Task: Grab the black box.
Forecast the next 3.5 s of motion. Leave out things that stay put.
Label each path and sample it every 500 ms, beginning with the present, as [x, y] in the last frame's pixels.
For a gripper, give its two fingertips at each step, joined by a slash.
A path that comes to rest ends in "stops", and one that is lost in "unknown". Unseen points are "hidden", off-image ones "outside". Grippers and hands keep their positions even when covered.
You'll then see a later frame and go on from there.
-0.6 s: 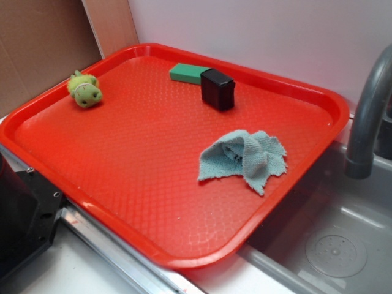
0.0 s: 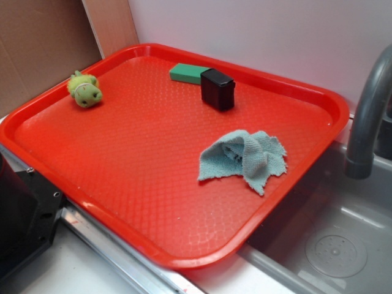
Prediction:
black box: [217, 89] [217, 89] [217, 89] [217, 89] [217, 89] [217, 90] [199, 80] [164, 60]
robot's right gripper: outside [81, 4]/outside [93, 25]/[148, 12] [162, 82]/[211, 69] [191, 85]/[235, 68] [193, 97]/[234, 84] [192, 102]/[221, 96] [131, 59]/[164, 58]

